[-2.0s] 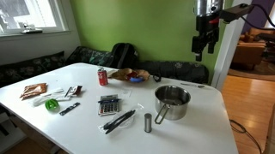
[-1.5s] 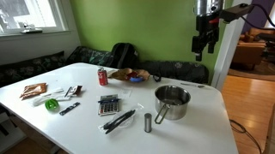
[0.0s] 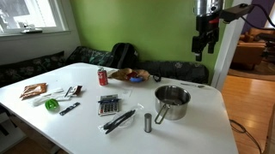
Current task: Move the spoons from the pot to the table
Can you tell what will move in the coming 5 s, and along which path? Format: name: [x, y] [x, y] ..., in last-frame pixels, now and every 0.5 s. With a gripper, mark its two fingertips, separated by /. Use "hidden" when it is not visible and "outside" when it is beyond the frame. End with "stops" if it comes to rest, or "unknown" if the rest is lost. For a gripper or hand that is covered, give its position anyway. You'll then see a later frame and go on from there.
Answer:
gripper: [210, 53]/[199, 61] [207, 56]/[196, 64] [195, 75]/[191, 86] [188, 79]/[185, 90] [175, 87]/[173, 96] [174, 95]/[172, 105] [176, 100]/[175, 109] [177, 101]/[176, 108] [177, 104]/[177, 106] [172, 98]/[172, 98] [171, 79]/[171, 80]

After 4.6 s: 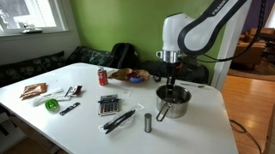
gripper: [171, 93]/[171, 94] [174, 80]/[174, 80] [181, 82]/[180, 88] [181, 82]/[180, 88] [178, 78]/[177, 86] [171, 85]/[169, 93] [171, 93]/[168, 101] [174, 99]/[173, 107] [169, 103]/[170, 109] [168, 107]/[168, 109] [167, 107]/[167, 107]

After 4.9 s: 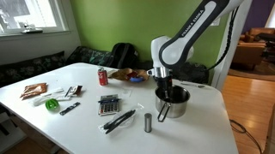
metal measuring spoons: hidden hidden hidden hidden hidden hidden [170, 102] [171, 91] [174, 82] [179, 65] [188, 63]
gripper: [168, 108]/[168, 108] [167, 101]/[167, 102] [169, 102]/[170, 107] [168, 105]/[170, 110] [167, 107]/[168, 111] [166, 108]/[167, 110] [166, 106]/[166, 106] [169, 89]/[169, 90] [173, 78]/[173, 78] [180, 57]/[180, 58] [187, 57]/[187, 57]

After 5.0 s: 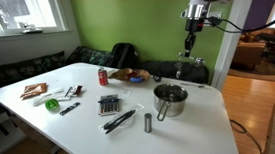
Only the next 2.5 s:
metal measuring spoons: [188, 63] [196, 71] [205, 78] [198, 80] [192, 90] [191, 92]
gripper: [187, 57]/[187, 57] [193, 67]/[193, 68] [203, 73]/[203, 73] [196, 74]/[196, 74] [190, 75]/[188, 77] [183, 70]/[181, 71]

